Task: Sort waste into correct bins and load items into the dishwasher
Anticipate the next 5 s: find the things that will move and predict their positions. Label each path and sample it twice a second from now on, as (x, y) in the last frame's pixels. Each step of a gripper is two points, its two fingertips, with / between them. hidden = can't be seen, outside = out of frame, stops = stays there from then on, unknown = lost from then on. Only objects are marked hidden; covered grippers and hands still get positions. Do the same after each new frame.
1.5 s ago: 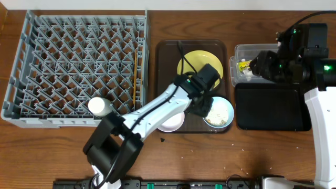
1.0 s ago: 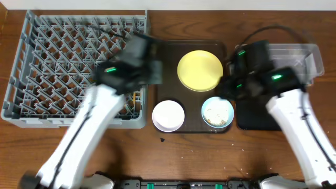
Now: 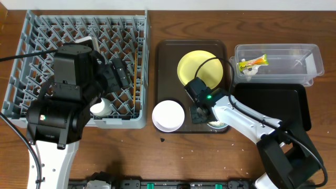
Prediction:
light blue bowl: (218, 112) (232, 109) (246, 106) (258, 103) (261, 98) (261, 100) (261, 101) (261, 102) (226, 106) (218, 112) (218, 114)
rice and food scraps: (217, 115) (232, 114) (248, 113) (261, 113) (262, 116) (261, 116) (261, 116) (261, 116) (261, 112) stops
left gripper: (122, 62)/(128, 85) (122, 62)/(128, 85) (122, 62)/(128, 85) (122, 62)/(128, 85) (122, 62)/(128, 85) (122, 62)/(128, 85) (122, 62)/(128, 85) (122, 62)/(128, 85) (122, 62)/(128, 85) (122, 62)/(128, 85) (150, 66)/(151, 87)
right gripper: (198, 118)/(207, 114) (217, 110)/(224, 109) (236, 101)/(241, 104) (253, 95)/(255, 99) (260, 92)/(261, 96) (260, 93)/(261, 97) (259, 94)/(261, 98) (256, 95)/(258, 99) (216, 112)/(220, 112) (202, 120)/(209, 117) (216, 90)/(219, 100)

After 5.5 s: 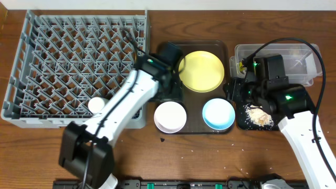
light blue bowl: (218, 114) (218, 114) (217, 116) (214, 115) (214, 115) (214, 115) (214, 115) (213, 115) (210, 112) (195, 105) (180, 92)
left gripper: (169, 91)/(180, 98) (195, 105)/(204, 111) (204, 112)/(211, 117) (198, 106)/(207, 110) (190, 100)/(202, 106) (193, 104)/(203, 109) (196, 108)/(205, 112) (198, 110)/(205, 113) (198, 108)/(204, 111) (189, 94)/(195, 96) (177, 77)/(181, 79)
right gripper: (226, 86)/(228, 99) (240, 84)/(241, 97) (244, 84)/(245, 97) (244, 85)/(245, 97) (244, 85)/(245, 97) (244, 85)/(244, 97) stops

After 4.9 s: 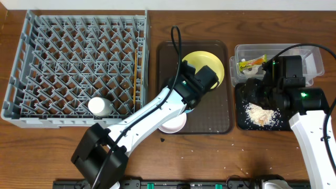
light blue bowl: (184, 95) (154, 72) (125, 54) (110, 51) (116, 54) (121, 60) (122, 65) hidden hidden (132, 74) (132, 74)
pale pink bowl: (170, 117) (170, 117) (170, 117) (170, 117) (170, 117) (170, 117) (170, 117) (170, 117) (170, 117) (172, 117) (180, 116)
left gripper: (182, 79)/(186, 81) (147, 64)/(149, 68) (115, 52)/(116, 57) (99, 50)/(101, 54) (106, 53)/(107, 57) (113, 58)/(114, 62) (110, 68)/(112, 73) (111, 71)/(114, 81) (142, 94)/(148, 102) (170, 114)/(179, 119) (185, 120)/(195, 125)

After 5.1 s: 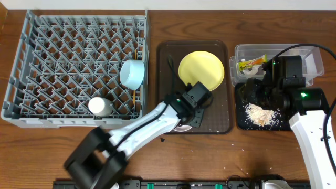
pale pink bowl: (181, 116) (181, 116) (181, 116) (157, 97) (128, 72) (95, 60) (97, 61) (100, 64) (109, 69) (116, 73) (117, 73)
left gripper: (187, 121)/(197, 126) (172, 115)/(182, 118) (167, 114)/(175, 116) (145, 95)/(151, 97) (118, 71)/(122, 73) (85, 61)/(87, 65) (88, 58)/(89, 62) (90, 61)/(92, 65) (101, 62)/(104, 73) (117, 62)/(119, 81) (153, 72)/(155, 84)

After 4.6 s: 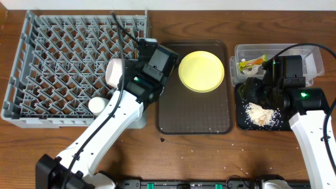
yellow plate: (201, 71) (201, 71) (201, 73) (202, 77) (202, 81) (192, 66) (119, 36) (70, 53) (62, 58) (63, 62) (71, 65)
left gripper: (124, 62)/(123, 82) (160, 75)/(162, 85) (181, 82)/(185, 86) (181, 81)/(183, 84) (181, 79)/(181, 83) (170, 64)/(170, 67) (97, 47)/(96, 51) (51, 69)/(50, 72) (46, 73)/(45, 77) (49, 74)/(49, 77) (58, 72)/(60, 75)

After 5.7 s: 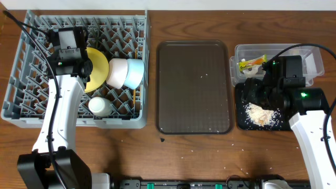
yellow plate: (83, 70) (83, 70) (83, 70) (83, 70) (83, 69) (76, 63) (62, 60) (78, 59) (70, 66) stops
left gripper: (70, 69)/(76, 70) (55, 73)/(56, 80) (57, 76)/(57, 86) (64, 77)/(62, 83) (64, 75)/(62, 80) (62, 77)/(60, 81) (52, 72)/(52, 75) (65, 62)/(69, 64) (66, 64)/(71, 65) (70, 63)/(78, 63) (74, 61)/(85, 61)

